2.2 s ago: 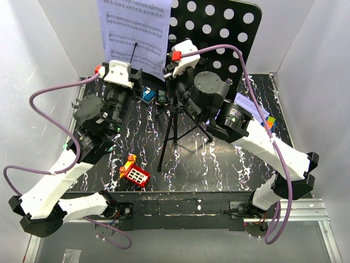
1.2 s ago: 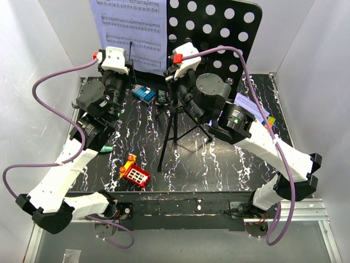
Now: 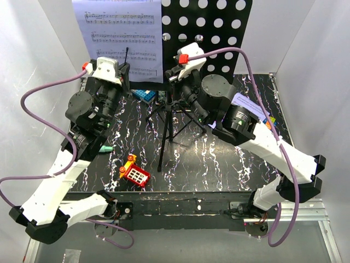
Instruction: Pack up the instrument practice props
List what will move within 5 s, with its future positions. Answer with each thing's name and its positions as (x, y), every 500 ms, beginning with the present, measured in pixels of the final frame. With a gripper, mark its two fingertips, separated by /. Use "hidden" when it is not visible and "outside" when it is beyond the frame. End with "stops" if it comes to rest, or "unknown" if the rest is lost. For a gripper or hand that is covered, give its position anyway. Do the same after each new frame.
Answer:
lavender sheet music page: (121, 37) (121, 38) (121, 38) (120, 39) (119, 39) (147, 42) (177, 70) (203, 106) (203, 155) (220, 130) (229, 97)
robot's left gripper: (128, 63)/(129, 64) (128, 64)/(130, 65) (129, 65)/(131, 66) (130, 67)/(132, 67) (130, 67)/(132, 68) (129, 67)/(131, 68) (128, 66)/(129, 66) (115, 67)/(141, 75) (96, 85)/(121, 92) (109, 98)/(131, 105) (115, 104)/(136, 110)
robot's right gripper: (167, 71)/(167, 71) (157, 75)/(172, 68) (154, 70)/(167, 64) (155, 70)/(160, 67) (156, 69)/(156, 69) (177, 71)/(177, 71) (233, 103)/(233, 103) (241, 136)/(241, 136) (231, 152)/(231, 152) (242, 127)/(242, 127) (252, 97)/(252, 97)

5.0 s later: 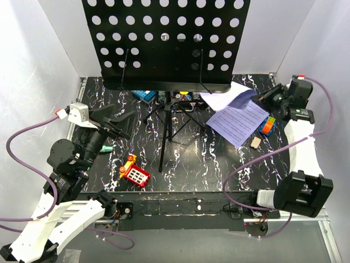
lavender sheet music page: (229, 97) (230, 107) (239, 116) (241, 119) stops
robot's left gripper: (116, 104)/(136, 110) (121, 110)/(141, 115) (123, 112)/(143, 118) (123, 112)/(143, 117) (137, 119)/(154, 124) (158, 96)/(172, 105) (164, 87)/(175, 92) (168, 86)/(172, 88) (169, 88)/(173, 91) stops
robot's right gripper: (252, 98)/(252, 98) (244, 124)/(244, 124) (248, 133)/(248, 133) (245, 123)/(252, 133) (214, 121)/(225, 121) (208, 134)/(218, 133) (205, 137)/(214, 135) (199, 136)/(209, 134) (183, 110)/(193, 109) (172, 106)/(180, 106) (171, 104)/(177, 104)

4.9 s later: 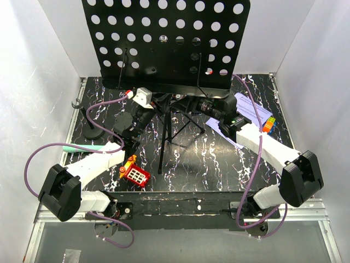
robot's right gripper: (171, 104)/(177, 104) (171, 104)/(177, 104) (172, 110)/(177, 109) (171, 109)/(177, 109) (172, 109)/(174, 108) (171, 109)/(174, 106) (170, 109)/(173, 106) (171, 111)/(181, 99) (175, 118)/(190, 110) (177, 110)/(185, 114) (173, 110)/(179, 115)

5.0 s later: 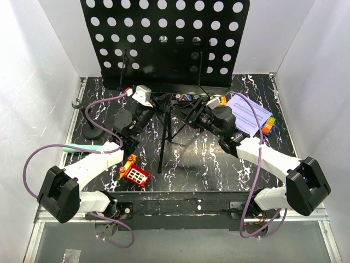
robot's right gripper: (173, 110)/(179, 115) (174, 106)/(178, 109) (174, 105)/(174, 105) (173, 105)/(173, 105) (171, 110)/(174, 108) (172, 124)/(185, 118) (175, 115)/(183, 118) (174, 109)/(180, 112) (173, 108)/(175, 109) (174, 111)/(177, 108) (173, 111)/(176, 108)

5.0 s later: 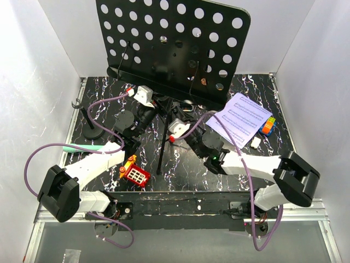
black perforated tripod music stand: (171, 71) (170, 70) (168, 71) (158, 76) (149, 80) (149, 82) (150, 84) (125, 92) (124, 93) (125, 92) (127, 91)
robot's left gripper: (172, 91)/(176, 93) (172, 90)/(176, 93) (169, 94)/(172, 96) (166, 101)/(170, 103) (158, 108)/(161, 110) (158, 112)/(162, 114) (159, 114)/(163, 115) (147, 120)/(151, 121) (147, 120)/(151, 120) (148, 119)/(152, 120) (145, 118)/(149, 119)
robot's right gripper: (173, 111)/(176, 108) (170, 115)/(178, 107) (176, 134)/(193, 123) (188, 143)/(204, 136) (180, 145)/(194, 138) (170, 140)/(183, 128) (163, 142)/(172, 128) (162, 141)/(171, 127) (151, 142)/(158, 128) (142, 144)/(154, 130) (140, 137)/(152, 128)

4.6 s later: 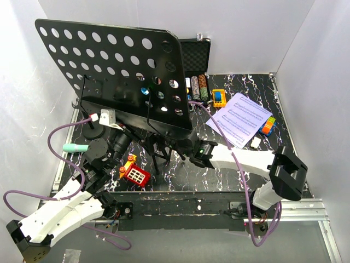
black perforated tripod music stand: (125, 92) (128, 91) (130, 90) (136, 87) (137, 85) (137, 85) (141, 84) (143, 81) (160, 86) (170, 101) (173, 114)
robot's left gripper: (149, 119)/(152, 120) (146, 118)/(150, 119) (148, 118)/(152, 119) (154, 117)/(158, 118) (153, 116)/(157, 117) (153, 115)/(157, 116) (153, 114)/(158, 116) (158, 113)/(162, 114) (164, 113)/(168, 114) (171, 123)/(175, 124) (175, 134)/(176, 134)
robot's right gripper: (140, 142)/(153, 129) (142, 136)/(151, 128) (143, 137)/(153, 128) (150, 142)/(160, 132) (151, 144)/(163, 134) (149, 135)/(158, 129) (150, 136)/(158, 130) (157, 143)/(164, 136) (161, 152)/(167, 147) (169, 162)/(174, 160) (175, 166)/(180, 167)

